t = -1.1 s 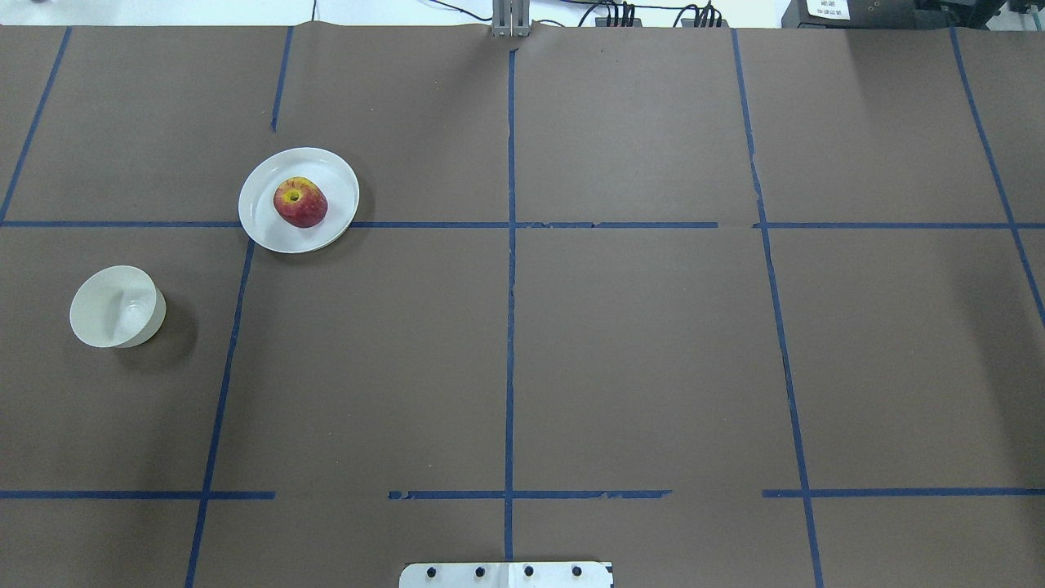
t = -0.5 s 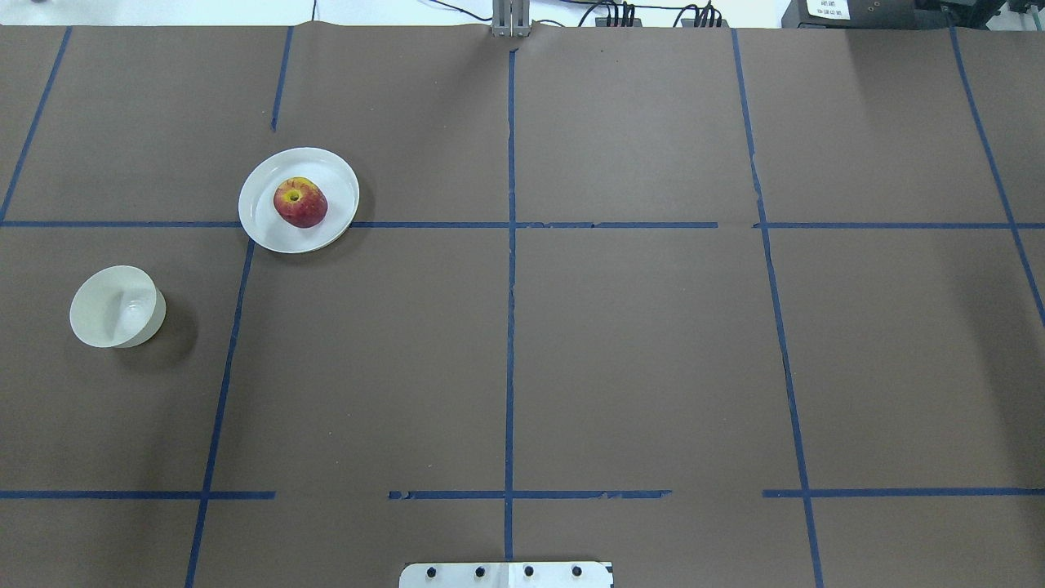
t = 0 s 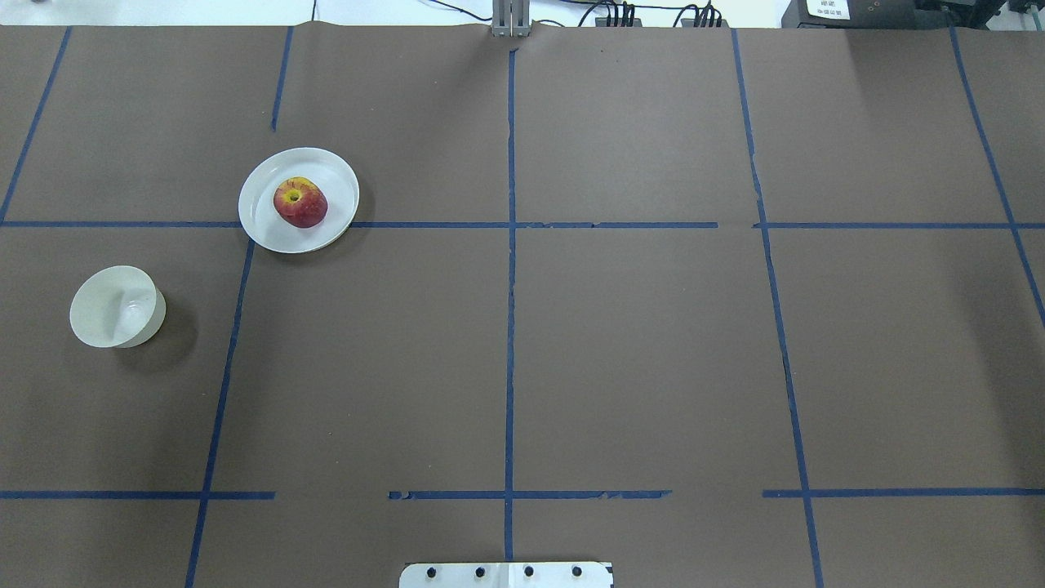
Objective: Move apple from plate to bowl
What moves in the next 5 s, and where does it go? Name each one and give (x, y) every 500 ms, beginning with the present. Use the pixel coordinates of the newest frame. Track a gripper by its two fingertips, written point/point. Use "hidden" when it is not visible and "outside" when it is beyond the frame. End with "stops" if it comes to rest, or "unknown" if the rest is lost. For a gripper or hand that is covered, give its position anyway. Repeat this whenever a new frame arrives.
red apple: (300, 203) (300, 203) (300, 203) (300, 203) (300, 203) (300, 203) (300, 203) (293, 193) (215, 165) (130, 195) (88, 241)
robot's left gripper: outside outside (97, 122)/(161, 130) (205, 165)/(264, 164) (252, 184)/(309, 179) (270, 201)/(325, 195) (277, 208)/(330, 203) (276, 199)/(318, 194) (200, 166)/(246, 163) (66, 206)/(117, 211) (40, 244)/(89, 242)

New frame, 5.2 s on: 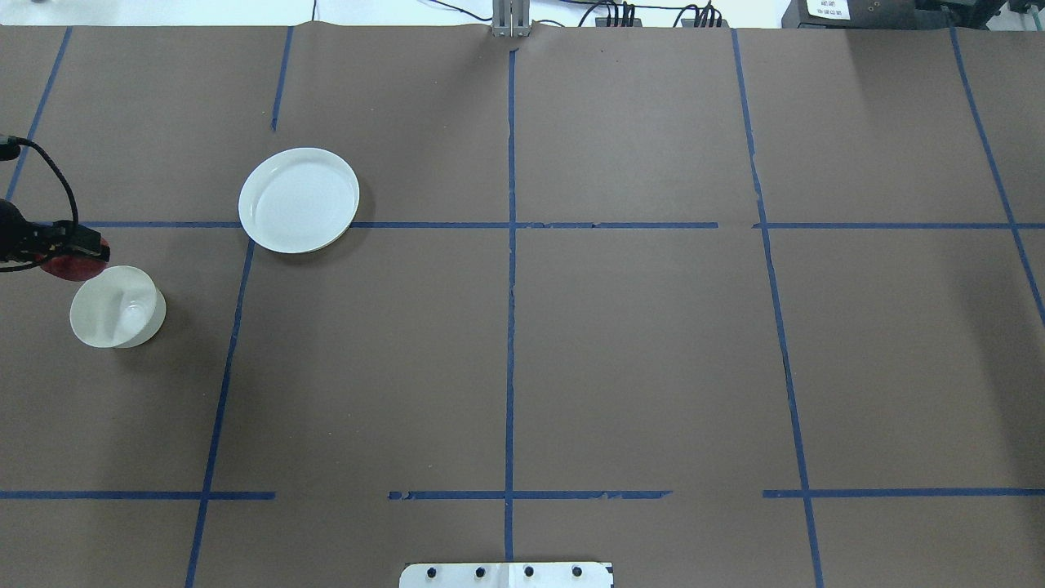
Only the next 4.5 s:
red apple: (75, 256) (96, 282) (107, 300) (116, 310) stops
robot's left gripper: (57, 258)/(104, 254) (85, 293)/(131, 288) (89, 302)/(134, 297) (78, 302)/(138, 297) (70, 297)/(129, 297) outside/(7, 263) outside outside stops

